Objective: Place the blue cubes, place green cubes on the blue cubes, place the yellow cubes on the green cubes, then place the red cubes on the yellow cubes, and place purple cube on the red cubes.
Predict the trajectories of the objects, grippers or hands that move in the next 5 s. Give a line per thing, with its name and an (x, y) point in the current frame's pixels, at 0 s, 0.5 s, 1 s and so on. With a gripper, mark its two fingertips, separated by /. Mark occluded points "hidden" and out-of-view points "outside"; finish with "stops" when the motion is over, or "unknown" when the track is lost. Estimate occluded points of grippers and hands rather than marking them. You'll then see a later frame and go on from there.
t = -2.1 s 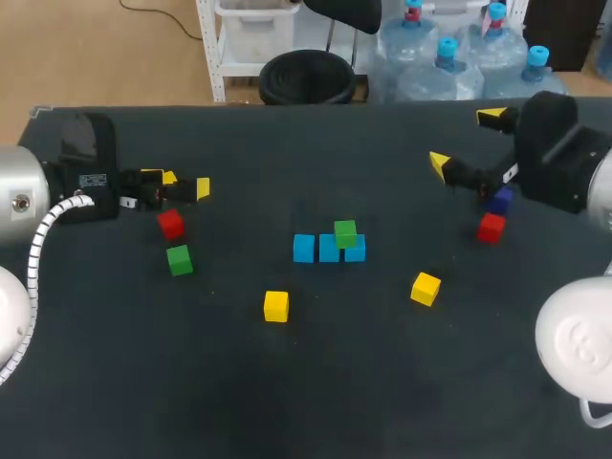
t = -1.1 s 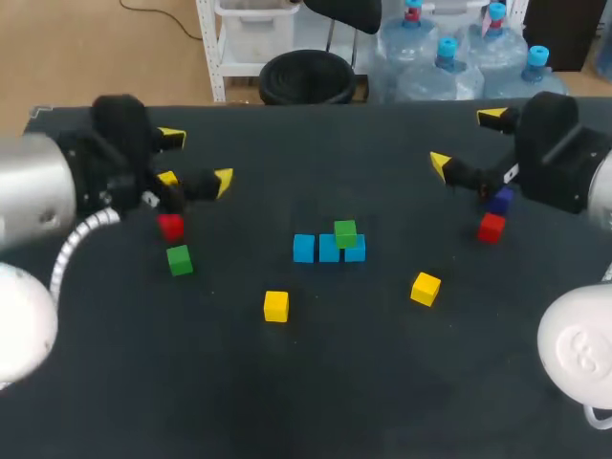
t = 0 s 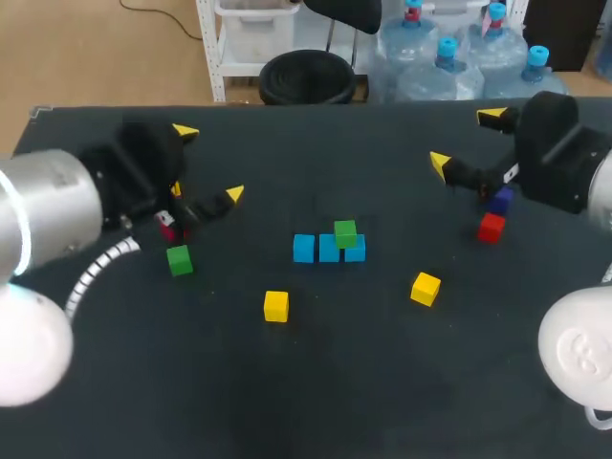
robot's left gripper: (194, 137)/(236, 189) (172, 183)/(188, 241) (176, 231)/(184, 278) (172, 244)/(178, 285) (179, 243)/(188, 285) (178, 243)/(187, 285) (164, 241)/(171, 288) (181, 239)/(186, 284) (174, 242)/(181, 284) (168, 240)/(178, 280) (171, 238)/(179, 273)

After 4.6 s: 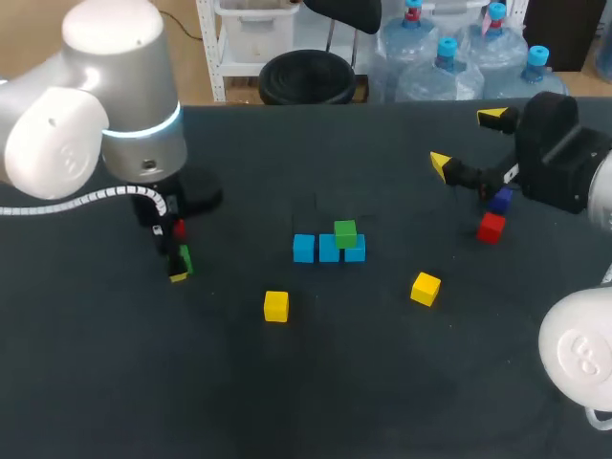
green cube: (180, 260) (181, 257) (185, 254) (205, 248) (240, 228) (266, 219) (284, 218) (297, 224) (304, 228) (309, 230) (312, 232)
robot's left gripper: (169, 242)/(178, 277) (172, 241)/(179, 271) (180, 248)/(182, 262) (205, 241)/(203, 255) (237, 219)/(236, 232) (267, 210)/(265, 224) (285, 211)/(284, 225) (294, 217)/(295, 230) (303, 222)/(303, 236) (308, 222)/(308, 236) (311, 225)/(311, 238)

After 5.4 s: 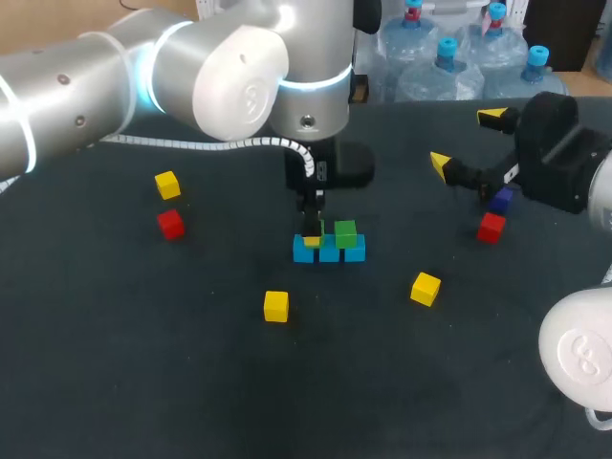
robot's left gripper: (312, 227)/(312, 240) (313, 228)/(313, 241) (315, 218)/(314, 253) (315, 216)/(314, 255) (316, 216)/(315, 255) (314, 226)/(313, 242) stops

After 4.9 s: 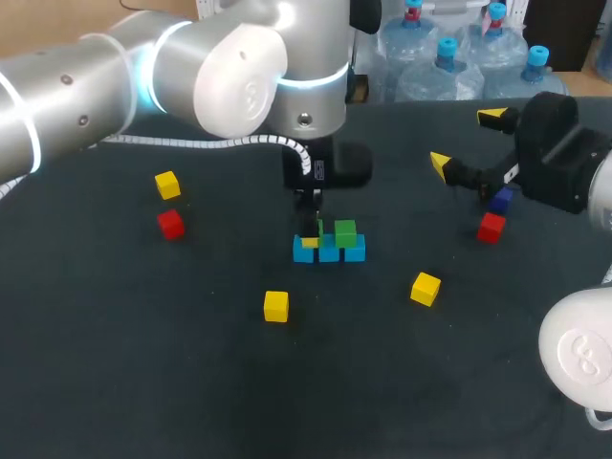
robot's left gripper: (311, 228)/(310, 242) (312, 212)/(311, 249) (298, 194)/(296, 234) (259, 191)/(259, 238) (232, 210)/(233, 261) (221, 226)/(219, 280) (219, 226)/(216, 280) (219, 226)/(216, 281) (219, 226)/(216, 281) (207, 200)/(211, 254) (125, 156)/(154, 205)
robot's right gripper: (436, 158)/(480, 120) (436, 158)/(480, 120) (436, 158)/(480, 120) (436, 158)/(480, 120) (436, 158)/(480, 120) (436, 158)/(480, 120) (437, 154)/(481, 115) (412, 133)/(444, 75) (407, 181)/(420, 126) (398, 203)/(407, 156) (400, 208)/(410, 162)

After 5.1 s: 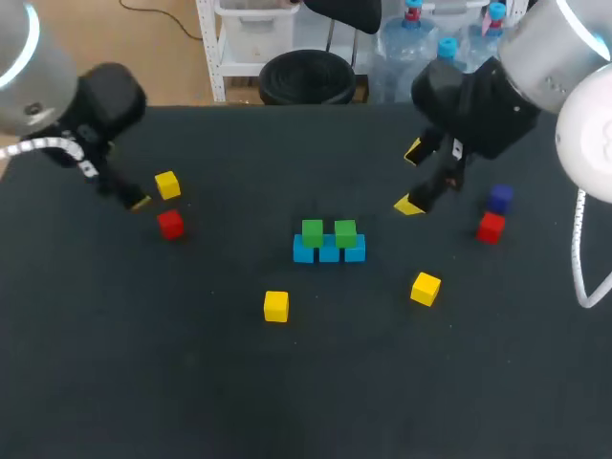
robot's left gripper: (105, 151)/(137, 199) (78, 156)/(112, 207) stops
robot's right gripper: (402, 208)/(411, 162) (409, 217)/(416, 171) (410, 257)/(417, 215) (436, 287)/(436, 244) (442, 300)/(450, 260) (434, 283)/(444, 245) (439, 282)/(449, 245) (429, 293)/(436, 255) (416, 298)/(422, 264) (415, 311)/(423, 273) (422, 316)/(434, 273)

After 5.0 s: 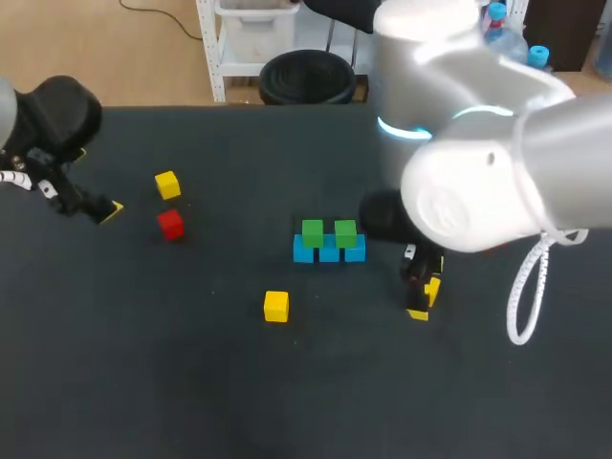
yellow cube: (426, 289) (426, 289) (425, 291) (422, 290) (407, 277) (381, 260) (370, 248) (358, 236) (355, 231) (348, 220) (335, 211)
robot's right gripper: (422, 316)/(434, 273) (429, 316)/(444, 274) (424, 310)/(436, 273) (425, 299)/(430, 284) (412, 283)/(416, 266) (386, 265)/(387, 248) (357, 243)/(358, 226) (360, 240)/(360, 224) (360, 240)/(360, 224) (354, 227)/(353, 210) (338, 217)/(336, 202)

